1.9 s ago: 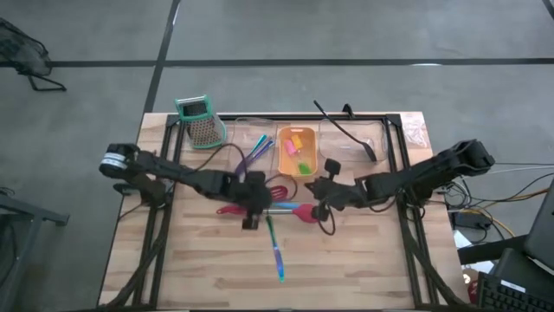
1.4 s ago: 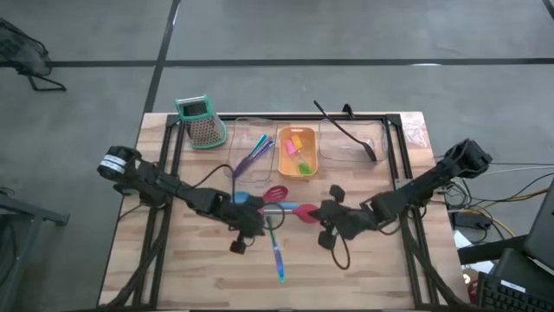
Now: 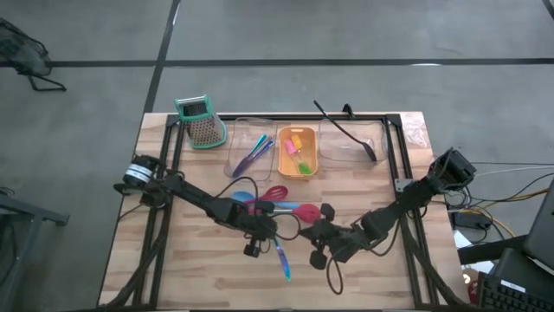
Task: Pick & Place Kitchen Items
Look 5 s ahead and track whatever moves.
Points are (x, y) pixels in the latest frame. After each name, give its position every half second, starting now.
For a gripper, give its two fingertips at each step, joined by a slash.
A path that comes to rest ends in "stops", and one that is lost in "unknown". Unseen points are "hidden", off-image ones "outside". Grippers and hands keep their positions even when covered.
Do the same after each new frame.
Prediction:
iridescent knife: (279, 248) (287, 250) (288, 250) (291, 249) (293, 250) (295, 252) (298, 256) (302, 264) (309, 276) (312, 283) (315, 289)
robot's left gripper: (274, 235)/(274, 235) (278, 240)/(278, 240) (284, 236)/(284, 236) (285, 235)/(285, 235) (286, 232)/(286, 232) (289, 228)/(289, 228) (291, 234)/(291, 234) (292, 240)/(291, 241) (295, 239)/(294, 243) (284, 231)/(283, 235) (276, 233)/(275, 237)
robot's right gripper: (298, 232)/(298, 232) (298, 232)/(298, 232) (299, 234)/(299, 233) (299, 234)/(299, 233) (300, 245)/(300, 245) (294, 257)/(294, 257) (298, 254)/(298, 254) (303, 267)/(303, 266) (314, 282)/(314, 282) (318, 293)/(318, 293) (317, 297)/(317, 297)

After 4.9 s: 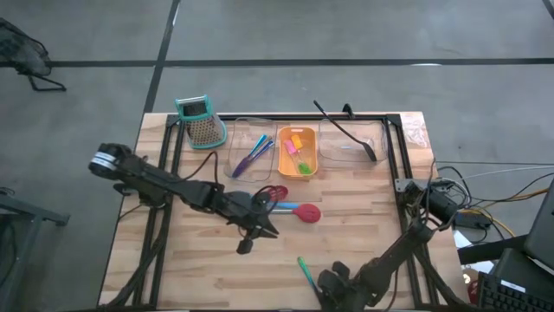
robot's left gripper: (277, 232)/(276, 235) (275, 239)/(273, 242) (272, 246)/(271, 249) (271, 249)/(269, 252) (272, 249)/(270, 252) (272, 249)/(270, 252) (270, 252)/(268, 255) (246, 244)/(245, 245) (223, 223)/(221, 226) stops
robot's right gripper: (318, 296)/(318, 296) outside outside outside outside outside outside outside/(327, 309) outside outside outside

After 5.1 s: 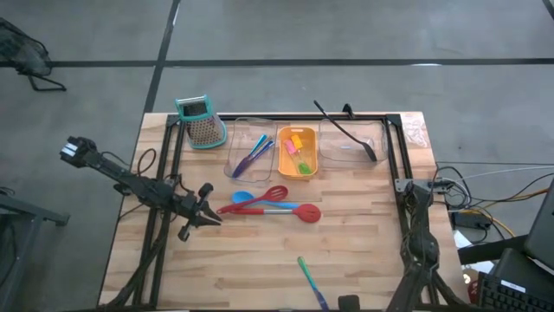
iridescent knife: (315, 289) (315, 289) (315, 289) (315, 289) (315, 289) (315, 289) (315, 289) (313, 290) (312, 294) (311, 298) (301, 275)
robot's right gripper: outside outside outside outside outside outside/(325, 310) outside/(325, 310) outside outside outside outside

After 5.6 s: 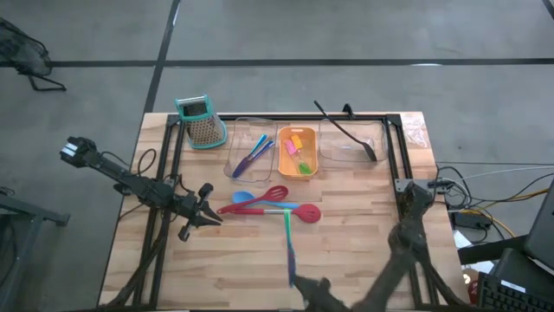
iridescent knife: (289, 248) (273, 191) (251, 158) (253, 157) (257, 161) stops
robot's right gripper: (293, 277)/(293, 277) (270, 207)/(270, 207) (238, 176)/(238, 175) (240, 160)/(240, 159) (248, 161)/(248, 161) (246, 164)/(246, 162) (243, 166)/(242, 159) (248, 208)/(245, 197) (259, 234)/(256, 225) (270, 226)/(268, 221) (275, 216)/(274, 212)

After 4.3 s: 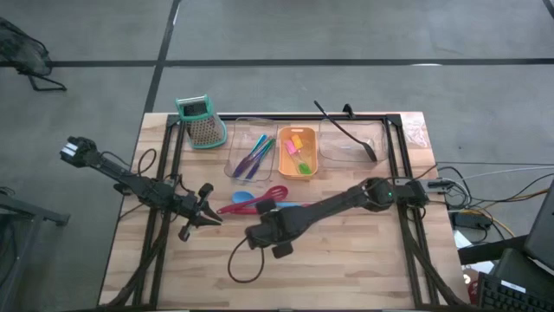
robot's right gripper: (268, 230)/(266, 223) (268, 221)/(266, 217) (281, 220)/(281, 216) (290, 220)/(289, 215) (288, 202)/(288, 195) (286, 198)/(287, 187) (290, 197)/(291, 184) (292, 197)/(292, 185) (286, 196)/(287, 183) (274, 209)/(274, 196) (279, 219)/(279, 206)

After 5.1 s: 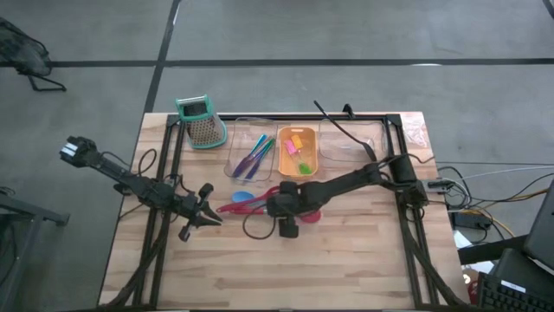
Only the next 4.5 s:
red spoon with metal shaft: (279, 212) (279, 212) (278, 209) (299, 177) (320, 145) (334, 128) (347, 133) stops
robot's right gripper: (279, 219)/(280, 206) (285, 215)/(285, 210) (285, 212)/(285, 208) (296, 191)/(296, 187) (322, 149)/(324, 145) (339, 133)/(341, 130) (347, 138)/(349, 135) (343, 139)/(348, 133) (338, 141)/(346, 133) (313, 159)/(318, 150)

